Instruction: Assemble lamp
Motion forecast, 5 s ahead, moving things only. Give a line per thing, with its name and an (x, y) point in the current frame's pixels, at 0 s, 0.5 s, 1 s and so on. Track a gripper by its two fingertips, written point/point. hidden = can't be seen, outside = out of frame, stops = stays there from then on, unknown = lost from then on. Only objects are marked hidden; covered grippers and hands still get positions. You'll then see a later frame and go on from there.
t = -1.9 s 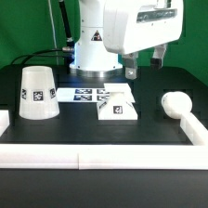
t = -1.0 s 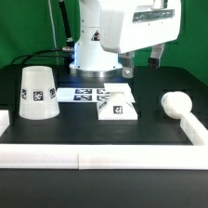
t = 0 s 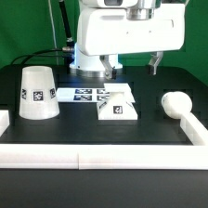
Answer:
white lamp base: (117, 104) (117, 104) (117, 104) (117, 104) (117, 104) (116, 104) (116, 104) (120, 107) (131, 117) (144, 126) (159, 133)
gripper: (114, 79)/(147, 75) (109, 80)/(144, 79) (107, 81)/(142, 80) (98, 87)/(131, 85) (101, 89)/(133, 87) (100, 92)/(132, 89) (104, 92)/(128, 90) (105, 91)/(129, 89) (117, 103)/(143, 101) (130, 113)/(159, 110) (145, 118)/(176, 116)

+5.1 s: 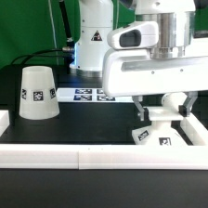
white lamp base: (162, 135) (171, 138) stops
gripper: (148, 120)/(180, 117) (160, 124)/(193, 121) (152, 117)/(191, 113) (147, 95)/(183, 92) (155, 89)/(189, 86) (158, 92)/(191, 89) (163, 93)/(196, 90) (165, 93)/(197, 91) (164, 93)/(195, 91) (162, 94)/(193, 93) (162, 102)/(192, 100)

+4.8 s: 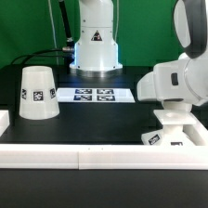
white lamp bulb: (177, 105) hidden hidden hidden (171, 64) (173, 67) (175, 70) (172, 58) (172, 61) (173, 63) (174, 64)
gripper: (162, 99)/(192, 97) (162, 109)/(192, 107) (164, 109)/(189, 107) (164, 108)/(189, 107) (156, 79)/(183, 75) (158, 75)/(187, 71) (160, 76)/(189, 72) (156, 61)/(186, 58) (156, 64)/(187, 61) (158, 62)/(189, 59) (158, 65)/(188, 63)

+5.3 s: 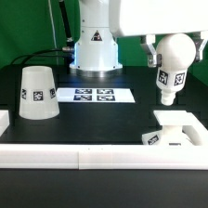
white lamp bulb: (175, 65) (176, 68) (178, 71) (180, 75) (183, 79) (180, 84) (179, 87) (179, 88) (179, 87) (175, 87) (176, 88)
gripper: (159, 67)/(190, 63) (162, 69)/(194, 66) (164, 72)/(192, 69) (169, 74)/(198, 70) (168, 78)/(197, 75) (166, 82)/(194, 78) (165, 88)/(194, 84) (161, 86)/(195, 82) (160, 79)/(195, 75) (159, 81)/(194, 77) (158, 85)/(191, 78)

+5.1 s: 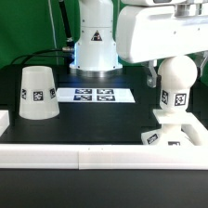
gripper: (158, 85)/(191, 78) (158, 82)/(192, 74) (163, 80)/(192, 74) (162, 79)/(195, 75) (161, 77)/(199, 77) (161, 76)/(196, 80) (163, 76)/(193, 81) (160, 77)/(202, 80) (157, 81)/(202, 78) (164, 84)/(200, 76) (169, 85)/(193, 76)

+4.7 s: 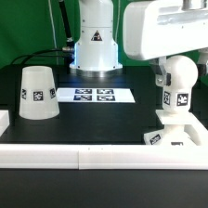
gripper: (167, 85)/(198, 76) (171, 86)/(190, 77) (175, 86)/(184, 78) (174, 86)/(185, 78) (168, 85)/(193, 80) (161, 83)/(198, 81) (157, 82)/(195, 84) (159, 81)/(192, 85) (155, 82)/(199, 85) (156, 84)/(201, 82) (158, 86)/(199, 80)

